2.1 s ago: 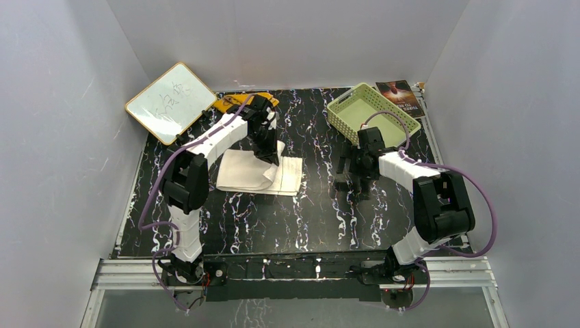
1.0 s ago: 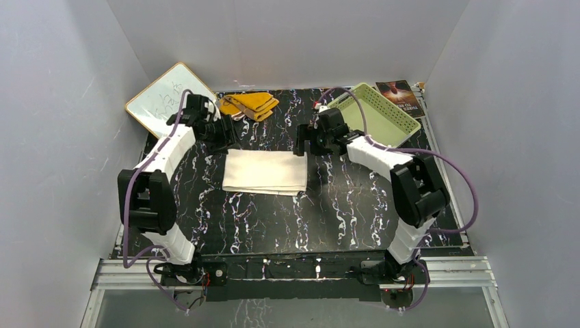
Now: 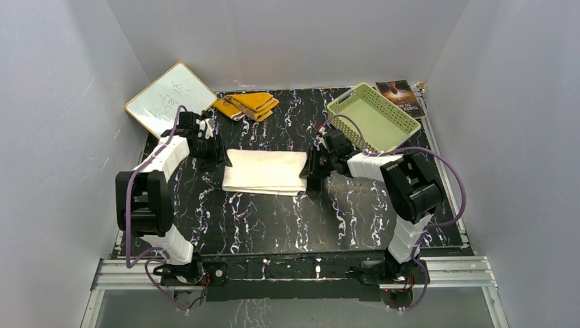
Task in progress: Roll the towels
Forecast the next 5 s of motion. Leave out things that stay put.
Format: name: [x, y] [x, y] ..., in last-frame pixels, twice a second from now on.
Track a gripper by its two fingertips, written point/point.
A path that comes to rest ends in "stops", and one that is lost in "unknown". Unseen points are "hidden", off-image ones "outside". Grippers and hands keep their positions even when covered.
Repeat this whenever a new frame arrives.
white towel: [265, 172] [263, 173] [261, 173] [259, 172] [258, 171] [258, 170] [258, 169] [261, 169] [265, 169] [273, 166] [279, 162]
robot's left gripper: [219, 170]/[231, 165] [214, 170]/[226, 166] [208, 170]/[220, 164] [226, 165]/[234, 160] [230, 179]/[238, 172] [217, 182]/[226, 175] [216, 182]/[225, 176] [215, 143]/[215, 143] [232, 168]/[232, 168] [269, 191]/[270, 190] [268, 164]/[271, 162]
robot's right gripper: [300, 175]/[305, 176] [283, 161]/[285, 161] [285, 173]/[286, 173] [291, 184]/[292, 185] [286, 174]/[288, 174] [285, 170]/[287, 170] [285, 170]/[298, 169] [289, 147]/[291, 147] [283, 167]/[285, 167] [286, 142]/[287, 142] [280, 131]/[292, 128]

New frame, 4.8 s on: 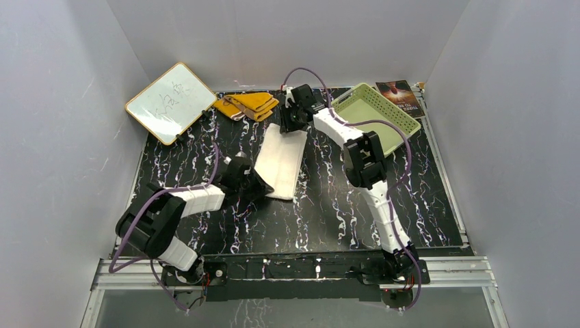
robot's left gripper: [272, 188]/[273, 188] [213, 136]/[225, 128] [222, 168]/[235, 159] [220, 173]/[232, 164] [219, 174]/[231, 165] [224, 169]/[234, 161] [233, 164]/[241, 157] [259, 174]/[259, 173] [261, 177]/[261, 177] stops
robot's right gripper: [281, 132]/[286, 130] [272, 151]/[290, 133] [271, 206]/[274, 183] [268, 196]/[269, 187] [267, 197]/[267, 195] [262, 174]/[263, 173] [263, 185]/[264, 185] [267, 184]/[268, 184] [265, 182]/[270, 181] [269, 162]/[270, 161] [269, 195]/[270, 195]

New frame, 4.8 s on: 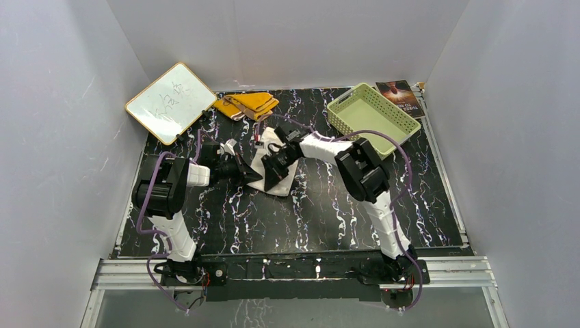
white towel: [275, 163] [275, 162] [275, 162] [275, 162] [275, 162] [275, 164] [268, 181] [266, 186] [266, 186] [266, 184] [268, 181]
robot's left gripper: [261, 178]/[261, 177] [261, 178]/[261, 178] [261, 178]/[261, 178] [261, 178]/[262, 178] [262, 178]/[262, 178] [258, 176]/[258, 176] [226, 148]/[229, 146] [236, 162]/[237, 161] [258, 184]/[258, 183] stops
robot's right gripper: [265, 190]/[265, 189] [292, 202]/[292, 202] [265, 181]/[273, 166] [270, 195]/[273, 179] [266, 195]/[269, 182] [267, 187]/[268, 184] [258, 208]/[258, 206] [261, 200]/[262, 200] [260, 199]/[261, 199] [259, 194]/[263, 192] [263, 190]/[273, 174]

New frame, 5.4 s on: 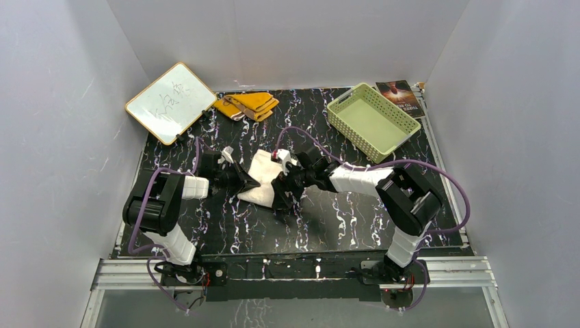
robot's left gripper: [259, 185]/[259, 185] [259, 185]/[259, 185] [259, 185]/[259, 185] [259, 185]/[260, 185] [259, 185]/[259, 185] [260, 185]/[260, 185] [257, 188]/[257, 188] [246, 170]/[250, 167] [262, 193]/[263, 192] stops
robot's right gripper: [272, 206]/[282, 191] [273, 209]/[280, 199] [276, 207]/[279, 202] [277, 194]/[287, 176] [267, 206]/[272, 190] [268, 209]/[273, 195] [269, 203]/[270, 200] [273, 205]/[274, 204] [274, 206]/[275, 205] [271, 200]/[276, 199] [270, 203]/[275, 187]

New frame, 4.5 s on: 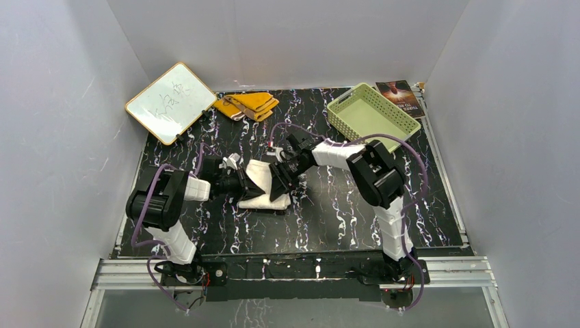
white towel: [266, 187] [266, 187] [266, 187] [266, 187] [267, 183] [269, 180] [270, 177] [269, 175] [268, 175] [267, 178] [262, 197]
robot's left gripper: [264, 193]/[264, 193] [264, 193]/[265, 192] [264, 193]/[265, 192] [261, 191]/[262, 190] [233, 163]/[235, 161] [258, 182]/[259, 181] [263, 179]/[264, 179] [264, 178]/[265, 177] [263, 177]/[264, 177] [252, 160]/[255, 159] [247, 173]/[250, 172]
robot's right gripper: [271, 199]/[277, 197] [270, 205]/[274, 188] [268, 208]/[268, 191] [268, 205]/[268, 199] [271, 203]/[271, 199] [271, 192]/[272, 191] [266, 189]/[273, 187] [267, 187]/[273, 169] [271, 199]/[272, 182] [270, 189]/[271, 187] [263, 209]/[265, 207]

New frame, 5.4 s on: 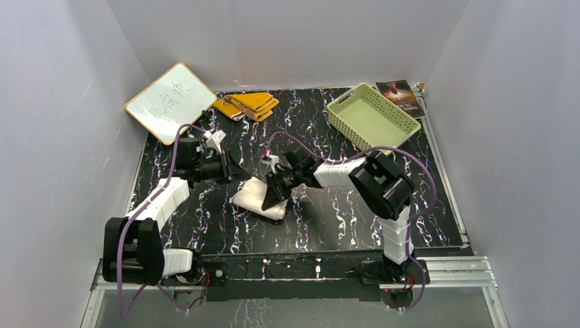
white towel: [261, 199] [263, 193] [264, 191] [263, 191] [263, 191] [263, 191] [266, 187] [269, 185] [273, 183] [272, 174] [271, 168]
robot's left gripper: [249, 176]/[251, 176] [252, 184]/[253, 183] [259, 182]/[260, 182] [261, 181]/[262, 181] [261, 182]/[262, 181] [232, 179]/[235, 176] [235, 177]/[242, 171] [252, 187]/[263, 176] [264, 178]/[268, 173] [267, 149]/[270, 150] [272, 151]/[271, 153]
robot's right gripper: [263, 207]/[264, 207] [265, 197]/[266, 198] [261, 185]/[271, 184] [255, 194]/[264, 176] [262, 201]/[266, 189] [267, 198]/[270, 193] [269, 188]/[271, 186] [273, 186]/[275, 186] [272, 188]/[279, 187] [288, 165]/[297, 157] [290, 162]/[287, 155]

